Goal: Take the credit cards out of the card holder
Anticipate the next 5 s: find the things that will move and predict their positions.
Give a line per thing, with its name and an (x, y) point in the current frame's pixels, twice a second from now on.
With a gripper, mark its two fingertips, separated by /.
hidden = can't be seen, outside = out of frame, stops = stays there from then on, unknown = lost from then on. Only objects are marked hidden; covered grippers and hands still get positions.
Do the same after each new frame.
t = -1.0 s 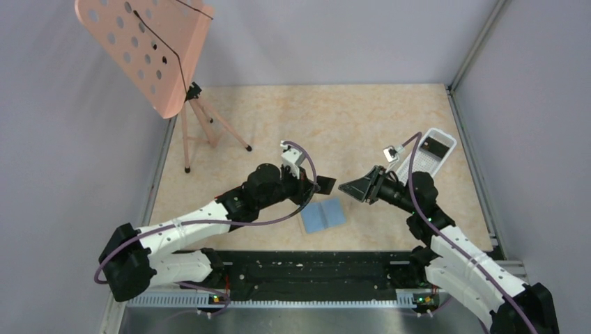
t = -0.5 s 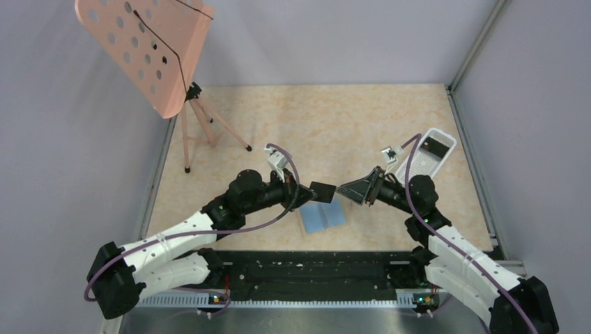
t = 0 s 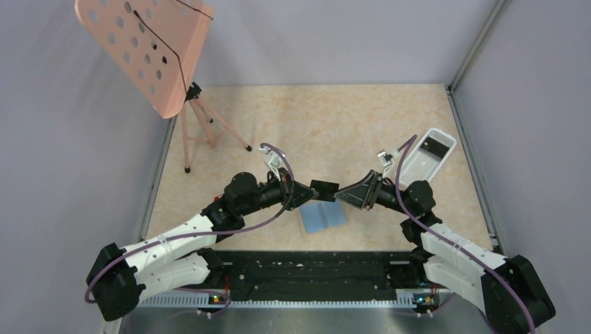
black credit card: (324, 191) (336, 171) (348, 150) (384, 121) (428, 135) (433, 148) stops
robot's left gripper: (318, 192)/(318, 192) (317, 191)/(317, 191) (297, 189)/(313, 196) (272, 178)/(296, 189) (257, 181)/(281, 194) stops
robot's right gripper: (335, 193)/(335, 191) (335, 192)/(335, 192) (338, 177)/(338, 177) (393, 125)/(393, 125) (439, 138)/(439, 138) (446, 150)/(446, 150) (446, 146)/(446, 146) (444, 144)/(444, 144) (441, 146)/(441, 146) (447, 143)/(449, 146) (447, 140)/(449, 143)

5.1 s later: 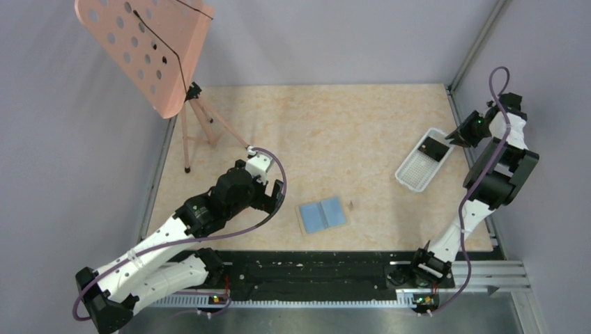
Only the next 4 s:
robot's left gripper: (257, 181)/(281, 195) (255, 181)/(280, 194) (253, 181)/(278, 193) (251, 180)/(276, 192) (250, 180)/(276, 191) (249, 179)/(275, 191) (246, 171)/(274, 179) (243, 164)/(272, 168) (238, 167)/(264, 171)
robot's right gripper: (445, 139)/(448, 142) (421, 153)/(423, 153) (425, 158)/(425, 158) (424, 160)/(425, 161) (427, 158)/(427, 158) (426, 158)/(426, 158) (390, 146)/(394, 148) (370, 165)/(393, 165) (364, 172)/(383, 172)

